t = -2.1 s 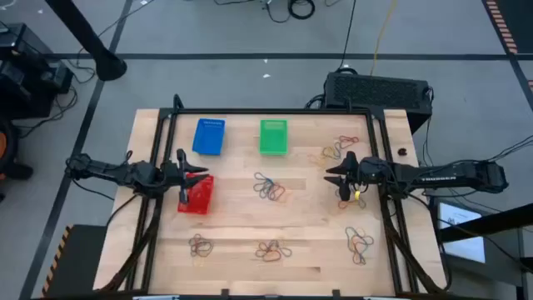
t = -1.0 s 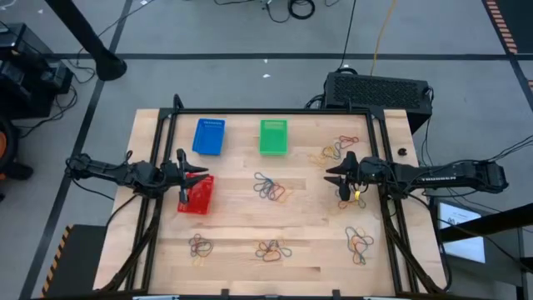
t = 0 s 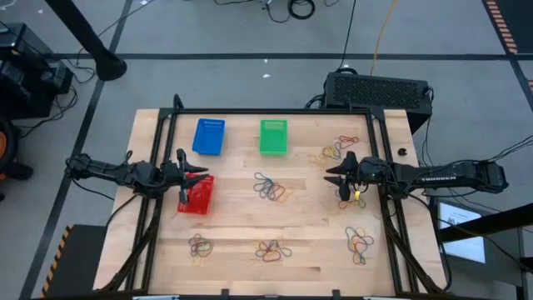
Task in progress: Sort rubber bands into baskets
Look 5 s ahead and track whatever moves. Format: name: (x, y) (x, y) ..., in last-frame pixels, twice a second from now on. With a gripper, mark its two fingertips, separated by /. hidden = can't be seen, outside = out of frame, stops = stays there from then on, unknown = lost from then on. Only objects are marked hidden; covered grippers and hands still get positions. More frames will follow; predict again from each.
robot's left gripper: (209, 171)/(210, 176) (209, 171)/(210, 176) (209, 171)/(210, 176) (205, 157)/(206, 161) (202, 158)/(203, 163) (224, 174)/(224, 179) (234, 184)/(233, 190) (234, 184)/(234, 190) (234, 184)/(233, 190) (232, 185)/(232, 190) (218, 179)/(217, 185)
robot's right gripper: (324, 178)/(325, 172) (324, 177)/(325, 172) (322, 172)/(323, 166) (322, 163)/(323, 157) (311, 160)/(312, 153) (317, 193)/(320, 187) (334, 214)/(337, 208) (343, 227)/(347, 221) (350, 229)/(354, 222) (352, 230)/(355, 224) (352, 224)/(352, 224)

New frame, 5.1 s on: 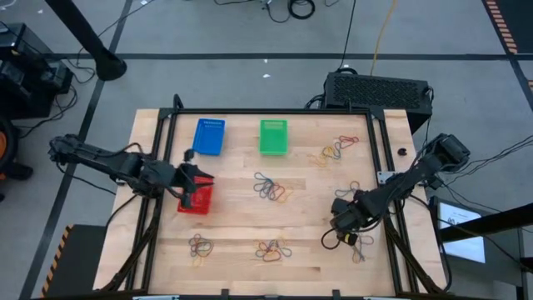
gray rubber band: (358, 243) hidden (288, 216) (262, 185) (226, 184) (193, 192) (200, 196) (204, 196) (207, 191) stops
yellow rubber band: (357, 240) hidden (289, 213) (291, 206) (297, 206) stops
robot's left gripper: (214, 177)/(213, 183) (208, 170)/(208, 175) (209, 170)/(209, 176) (208, 164)/(209, 169) (194, 138)/(198, 142) (189, 131)/(193, 134) stops
robot's right gripper: (349, 221)/(349, 221) (320, 205)/(320, 205) (288, 200)/(288, 200) (259, 173)/(259, 173) (224, 170)/(224, 170) (193, 177)/(193, 177) (198, 187)/(199, 186) (200, 188)/(202, 180) (206, 183)/(207, 173) (208, 187)/(208, 177) (231, 194)/(231, 184)

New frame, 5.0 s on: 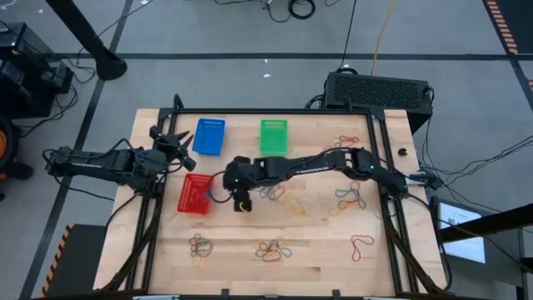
robot's left gripper: (190, 132)/(194, 135) (190, 132)/(194, 135) (190, 132)/(194, 135) (190, 132)/(194, 135) (194, 135)/(197, 139) (214, 166)/(215, 171) (222, 171)/(223, 176) stops
robot's right gripper: (231, 194)/(231, 184) (223, 198)/(224, 190) (217, 194)/(217, 194) (214, 194)/(214, 194) (243, 193)/(243, 193) (255, 179)/(255, 179) (262, 179)/(263, 176) (266, 183)/(268, 175) (268, 183)/(268, 180) (252, 185)/(252, 185) (258, 187)/(258, 185)

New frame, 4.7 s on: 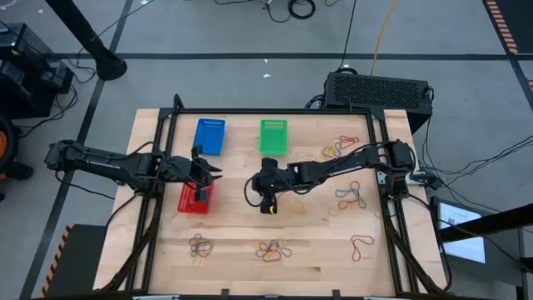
gray rubber band: hidden (263, 186) (263, 186) (263, 186) (251, 182) (250, 194) stops
robot's right gripper: (254, 189)/(254, 189) (259, 182)/(260, 178) (266, 184)/(268, 177) (266, 179)/(266, 178) (254, 180)/(254, 180) (257, 192)/(257, 190) (250, 196)/(251, 187) (253, 192)/(254, 184) (254, 191)/(254, 186) (251, 186)/(251, 185) (260, 194)/(261, 188)

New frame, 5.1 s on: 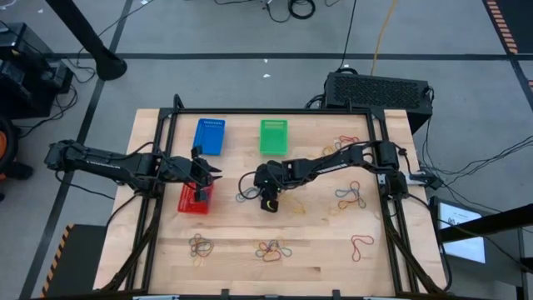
gray rubber band: (247, 194) (247, 194) (249, 193) (250, 194) (242, 201) (235, 208) (215, 203) (195, 196) stops
robot's left gripper: (222, 171)/(222, 176) (222, 171)/(222, 176) (222, 171)/(222, 176) (222, 171)/(222, 176) (222, 171)/(222, 176) (220, 171)/(220, 176) (199, 136)/(203, 140) (190, 131)/(194, 135) (191, 133)/(195, 137) (194, 137)/(198, 141) (200, 142)/(203, 146)
robot's right gripper: (260, 194)/(261, 188) (259, 195)/(260, 189) (257, 184)/(257, 183) (253, 180)/(253, 180) (252, 196)/(252, 196) (240, 198)/(240, 198) (208, 184)/(208, 184) (193, 188)/(193, 187) (196, 189)/(197, 183) (220, 183)/(220, 174) (298, 169)/(299, 161)

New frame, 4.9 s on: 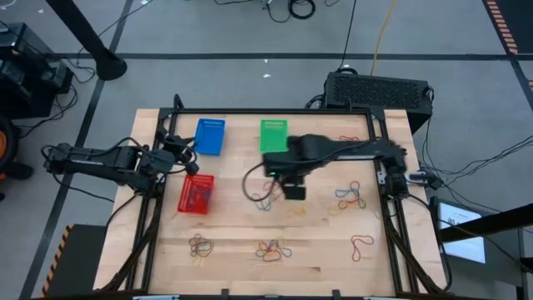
gray rubber band: hidden hidden hidden hidden hidden hidden hidden hidden (293, 150) (237, 171) (196, 190)
robot's left gripper: (196, 138)/(200, 142) (210, 145)/(213, 150) (218, 149)/(221, 154) (229, 147)/(231, 152) (229, 155)/(230, 160) (229, 159)/(230, 164) (229, 160)/(230, 165) (222, 157)/(223, 162) (210, 146)/(212, 150) (199, 133)/(202, 137) (189, 127)/(194, 130)
robot's right gripper: (291, 174)/(292, 167) (330, 154)/(334, 149) (339, 158)/(344, 158) (335, 149)/(341, 150) (338, 151)/(343, 151) (338, 150)/(340, 150) (334, 137)/(334, 137) (322, 118)/(322, 118) (294, 138)/(294, 138) (238, 158)/(238, 158) (196, 177)/(196, 177)

